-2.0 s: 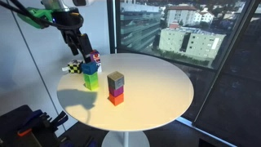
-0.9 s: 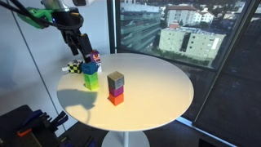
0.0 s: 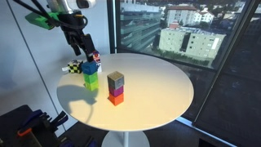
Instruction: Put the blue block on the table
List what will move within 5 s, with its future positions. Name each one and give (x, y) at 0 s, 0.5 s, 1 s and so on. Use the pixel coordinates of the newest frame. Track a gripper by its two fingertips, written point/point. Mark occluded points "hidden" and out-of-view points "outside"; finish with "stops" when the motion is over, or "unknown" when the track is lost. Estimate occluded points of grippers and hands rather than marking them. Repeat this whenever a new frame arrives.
blue block: (90, 68) (90, 68) (90, 68) (90, 68) (90, 68) (90, 68) (89, 68) (93, 65) (98, 63) (103, 60) (107, 65)
gripper: (91, 62)/(79, 56) (96, 61)/(85, 56) (98, 59)/(86, 55) (93, 60)/(82, 57) (90, 63)/(79, 59) (93, 65)/(81, 63) (94, 67)/(85, 65) (94, 67)/(87, 66) (98, 62)/(91, 60) (106, 59)/(100, 58) (114, 64)/(108, 62)

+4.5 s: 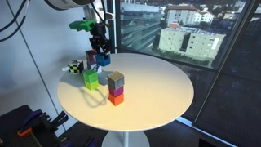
blue block: (103, 60) (107, 66) (111, 72) (113, 76) hidden hidden hidden hidden hidden hidden hidden
gripper: (107, 59)/(100, 58) (114, 64)/(108, 63) (116, 72)/(110, 70) (118, 78)/(112, 76) (118, 82)/(112, 79) (119, 80)/(109, 77) (117, 73)/(108, 70) (112, 68)/(102, 65) (101, 60)/(91, 59) (92, 51)/(82, 50) (85, 45)/(73, 43)

